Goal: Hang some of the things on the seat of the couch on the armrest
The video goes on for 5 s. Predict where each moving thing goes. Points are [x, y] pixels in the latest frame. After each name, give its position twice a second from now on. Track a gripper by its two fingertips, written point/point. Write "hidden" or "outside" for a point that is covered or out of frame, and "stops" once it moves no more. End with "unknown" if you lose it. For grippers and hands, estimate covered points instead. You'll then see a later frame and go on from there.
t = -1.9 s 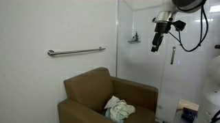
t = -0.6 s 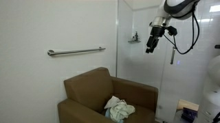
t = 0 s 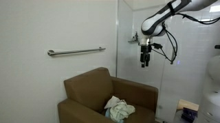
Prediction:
gripper: [147, 66]/[143, 67] [146, 66]/[143, 68] [142, 71]/[139, 74] [131, 86]/[129, 91] [128, 97]/[127, 102] [125, 105]/[124, 110] [121, 109]/[119, 114] [122, 111]/[121, 114] [124, 119]/[124, 119] [124, 119]/[124, 119] [127, 105]/[127, 106]

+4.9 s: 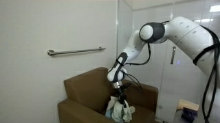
pale green cloth: [122, 111] [125, 104] [124, 101] [122, 94] [120, 74] [123, 69] [127, 62] [131, 52] [134, 54] [138, 55] [141, 56]
gripper: [126, 107]/[126, 108] [130, 93]/[129, 93] [130, 93]/[129, 94] [124, 75]/[124, 75] [126, 52]/[125, 52] [130, 40]/[130, 40] [130, 39]/[129, 39] [139, 33]/[138, 33] [141, 40]/[140, 40] [142, 41]/[141, 41] [145, 41]/[144, 41]

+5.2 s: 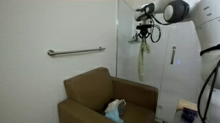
pale green cloth: [142, 57] [139, 58] [142, 61] [146, 60] [147, 65] [141, 71] [136, 75] [132, 79] [131, 82] [132, 84] [132, 89]
gripper: [145, 42]/[144, 42] [144, 42]/[143, 42] [146, 44]/[145, 44] [150, 44]/[149, 44] [148, 49]/[148, 49] [144, 54]/[144, 55] [137, 60]/[136, 61] [132, 71]/[132, 71] [128, 75]/[127, 75] [133, 76]/[133, 77] [141, 72]/[140, 75]

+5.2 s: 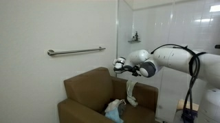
gripper: [142, 71]/[141, 75] [146, 68]/[144, 73] [152, 63]/[148, 66] [149, 55]/[143, 56] [138, 51]/[133, 51] [134, 54]/[129, 55] [134, 55]/[130, 55] [129, 72]/[126, 72] [125, 89]/[123, 90] [129, 93]/[128, 94] [131, 90]/[129, 92]

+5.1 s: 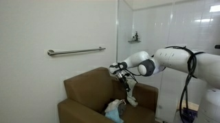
dark grey cloth: [120, 109] [120, 109] [118, 110] [119, 112] [120, 114] [121, 115] [122, 113] [123, 109] [125, 105] [128, 101] [128, 105]
light blue cloth: [114, 115] [114, 116] [113, 116] [115, 117] [116, 118] [117, 118] [117, 116] [120, 113] [123, 108] [125, 103] [124, 108]
off-white cloth with strings: [114, 105] [114, 105] [111, 107] [112, 109] [113, 110] [114, 110] [115, 108] [115, 102] [117, 94] [118, 88] [115, 94]
gripper: [130, 90]/[129, 92] [124, 100]/[124, 103] [118, 109]/[119, 114] [117, 110]/[121, 116] [120, 111]/[126, 116] [124, 113]/[127, 115] [126, 109]/[127, 109] [127, 100]/[128, 100] [128, 91]/[129, 91] [132, 82]/[132, 83] [129, 90]/[130, 90]

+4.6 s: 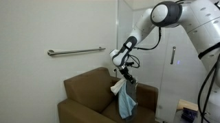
dark grey cloth: [129, 101] [128, 106] [128, 102] [130, 107] [128, 106] [128, 106] [129, 107] [128, 104] [129, 98] [133, 96] [135, 100]
light blue cloth: [125, 102] [124, 109] [123, 103] [126, 110] [125, 110] [125, 111] [124, 112] [124, 111] [119, 113] [116, 114] [116, 114]
off-white cloth with strings: [118, 86] [115, 96] [117, 89] [117, 96] [113, 101] [112, 103] stops
gripper: [132, 83]/[133, 83] [128, 90]/[129, 91] [130, 85]/[131, 85] [132, 90]/[132, 89] [127, 90]/[128, 90] [125, 89]/[128, 90] [126, 90]/[127, 90] [125, 87]/[125, 87] [129, 78]/[130, 78] [137, 73]/[137, 74] [137, 82]/[137, 83]

